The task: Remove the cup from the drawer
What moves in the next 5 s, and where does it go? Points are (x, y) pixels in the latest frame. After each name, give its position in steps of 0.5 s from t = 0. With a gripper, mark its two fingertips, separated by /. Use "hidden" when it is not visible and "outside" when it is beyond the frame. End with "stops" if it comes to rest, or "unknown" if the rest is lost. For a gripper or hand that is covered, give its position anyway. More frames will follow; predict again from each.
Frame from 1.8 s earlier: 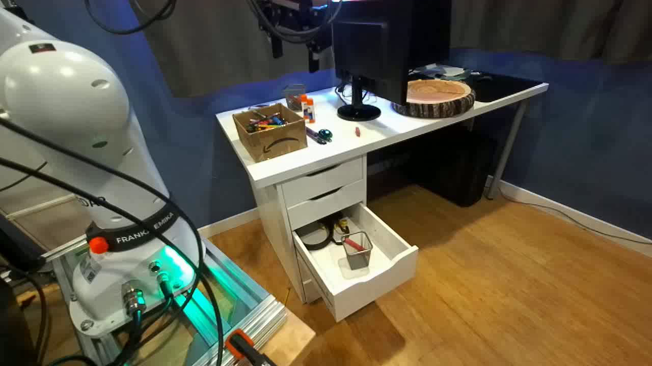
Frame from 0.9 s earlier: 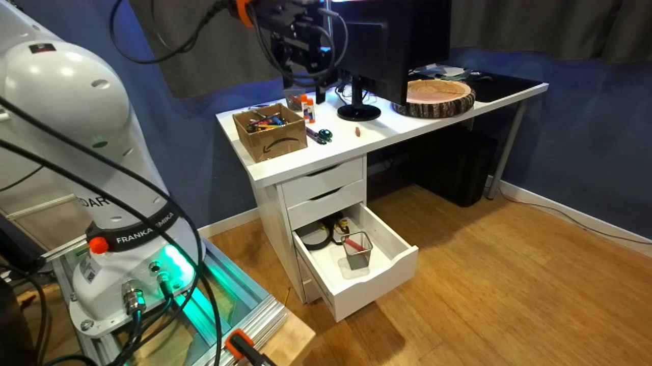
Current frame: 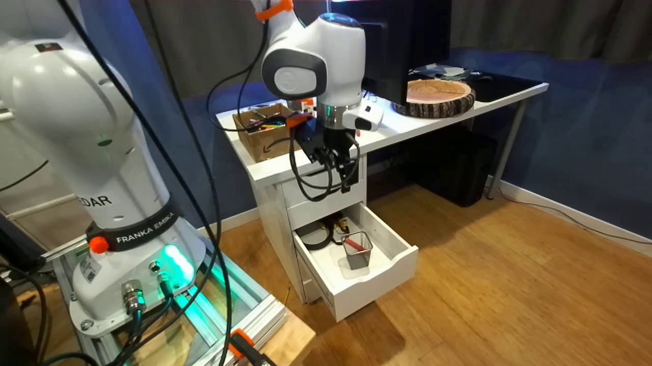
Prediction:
metal mesh cup: (358, 250) (358, 250) (358, 250) (358, 250) (358, 250) (358, 250) (358, 250) (358, 250) (359, 251) (362, 229) (364, 188)
gripper: (346, 190)/(330, 170) (347, 221)/(333, 200) (349, 218)/(334, 197) (353, 225)/(342, 205) (362, 247)/(353, 227) (368, 260)/(362, 239) (368, 262)/(362, 242) (368, 262)/(363, 249) (367, 254)/(366, 252) (374, 236)/(374, 235) (368, 204)/(367, 203)

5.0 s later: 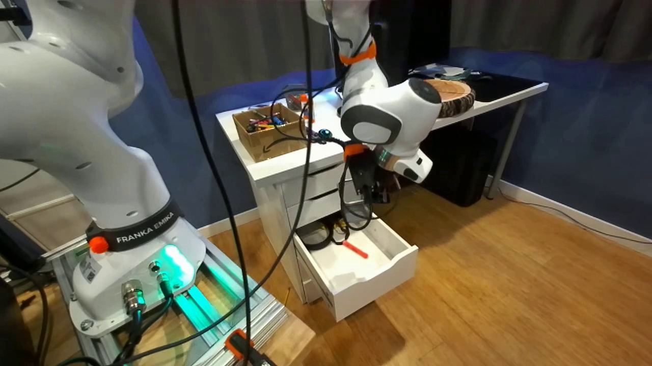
metal mesh cup: (364, 188) (353, 143) (354, 138) (360, 125) (369, 102) (372, 108) (374, 114) (376, 118) stops
gripper: (368, 204)/(367, 203) (365, 145)/(365, 143) (364, 142)/(363, 140) (375, 122)/(375, 120) (382, 94)/(381, 93) (386, 108)/(386, 107) (385, 111)/(385, 110) (385, 112)/(384, 111) stops

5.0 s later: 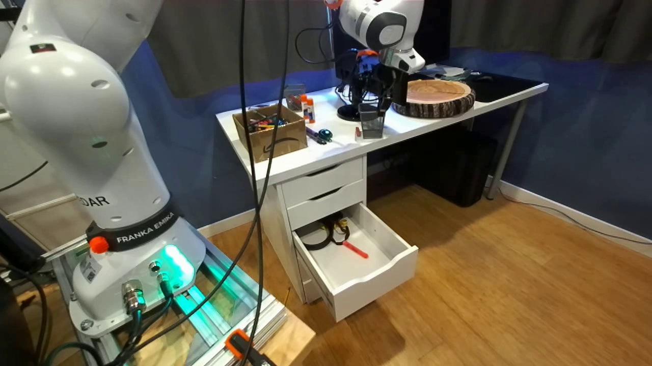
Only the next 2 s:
gripper: (381, 116)/(380, 111) (384, 109)/(378, 96) (384, 110)/(366, 95) (372, 127)/(347, 112) (367, 129)/(338, 120)

